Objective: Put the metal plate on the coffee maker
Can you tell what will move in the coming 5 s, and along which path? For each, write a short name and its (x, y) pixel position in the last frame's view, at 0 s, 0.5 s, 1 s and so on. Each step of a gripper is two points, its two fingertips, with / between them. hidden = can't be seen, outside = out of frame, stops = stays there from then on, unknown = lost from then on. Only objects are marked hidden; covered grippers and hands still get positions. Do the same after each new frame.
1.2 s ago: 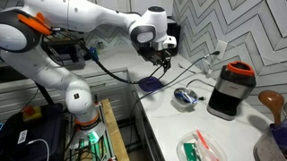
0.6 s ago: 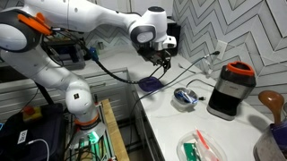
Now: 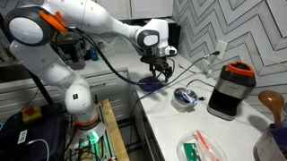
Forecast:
metal plate: (186, 96) (186, 96) (186, 96) (186, 96) (186, 96) (187, 95) (193, 86) (199, 78) (206, 68) (214, 55) (236, 51)
blue and white packet: (186, 97) (186, 97) (186, 97) (186, 97) (186, 97) (187, 96) (194, 88) (201, 81) (208, 70) (215, 56) (236, 54)
gripper: (166, 82)/(155, 78) (168, 81)/(157, 77) (176, 85)/(164, 83) (178, 89)/(166, 87) (179, 89)/(171, 88) (180, 91)/(174, 91) (180, 90)/(180, 90) (186, 84)/(186, 84) (201, 54)/(200, 54) (202, 53)/(202, 53) (219, 53)/(219, 53)

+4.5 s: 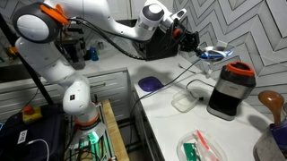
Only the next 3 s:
metal plate: (215, 54) (238, 51) (250, 50) (252, 51) (251, 54) (250, 58) (248, 63)
blue and white packet: (216, 55) (238, 54) (250, 52) (252, 51) (251, 54) (249, 59) (248, 64)
gripper: (202, 53)/(201, 53) (221, 52)/(221, 53) (234, 48)/(233, 48) (237, 49)/(236, 49) (235, 53)/(235, 53) (233, 57)/(233, 57) (235, 59)/(232, 60)

